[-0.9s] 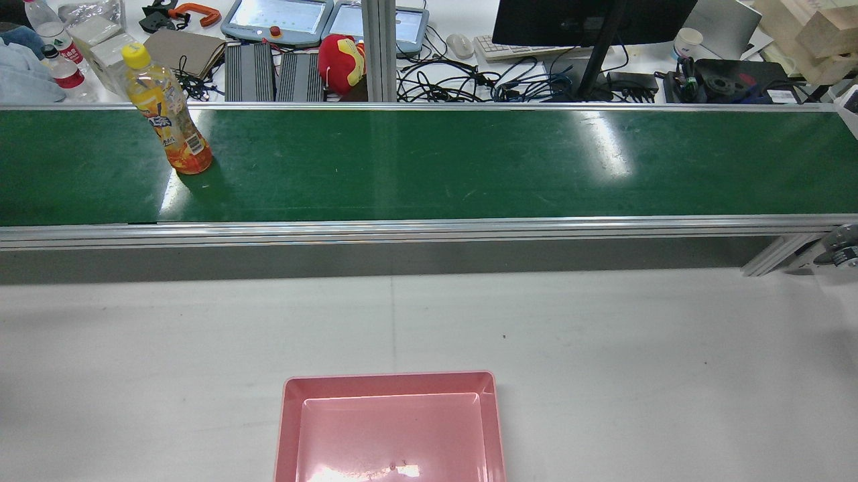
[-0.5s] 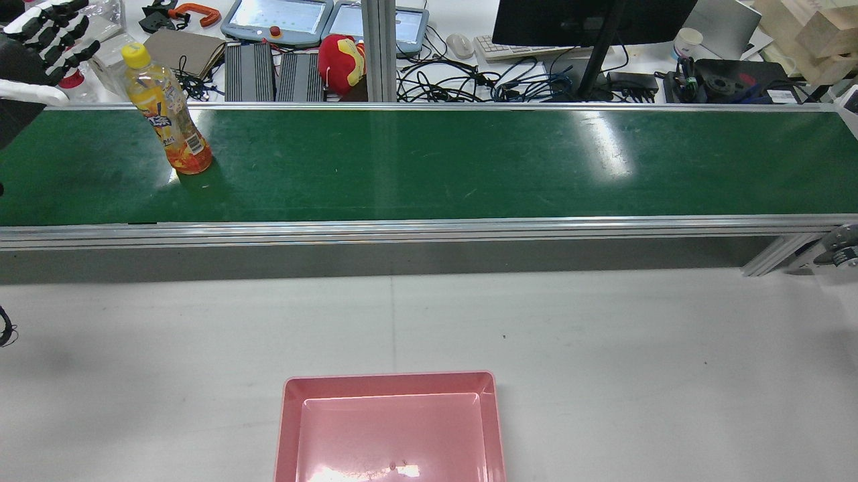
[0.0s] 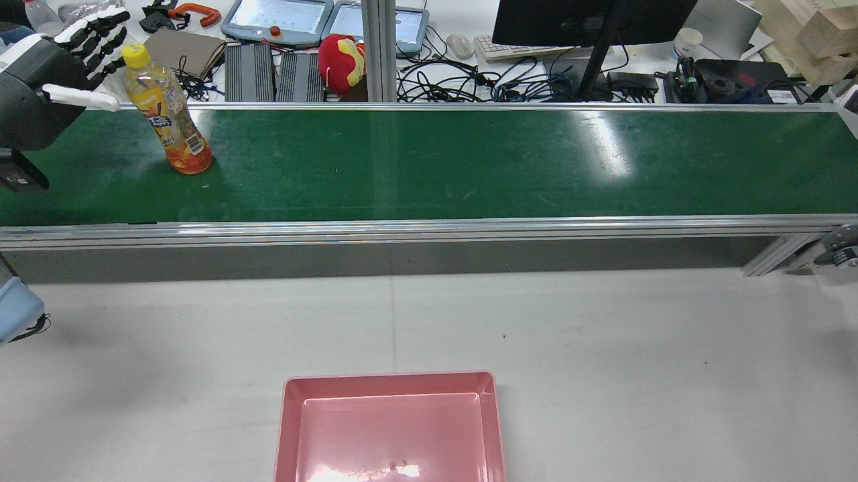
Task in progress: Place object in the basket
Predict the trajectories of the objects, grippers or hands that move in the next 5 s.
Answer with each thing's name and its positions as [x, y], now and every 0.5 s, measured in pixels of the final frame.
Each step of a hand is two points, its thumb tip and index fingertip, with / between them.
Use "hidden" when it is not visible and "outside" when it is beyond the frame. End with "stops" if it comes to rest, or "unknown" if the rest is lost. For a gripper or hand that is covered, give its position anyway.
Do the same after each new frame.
orange drink bottle with yellow cap: [168, 115] [168, 115] [171, 114] [174, 112] [168, 111] [171, 115] [202, 129] [273, 226] [342, 356] [367, 428] [334, 456]
five-fingered robot hand: [119, 103]/[127, 13] [117, 134]/[129, 37] [147, 152]/[162, 55] [193, 151]/[209, 64] [190, 141]/[203, 85] [188, 133]/[194, 124] [217, 149]/[221, 140] [282, 250]/[286, 243] [349, 386]/[354, 377] [377, 457]/[385, 446] [378, 450]/[418, 430]

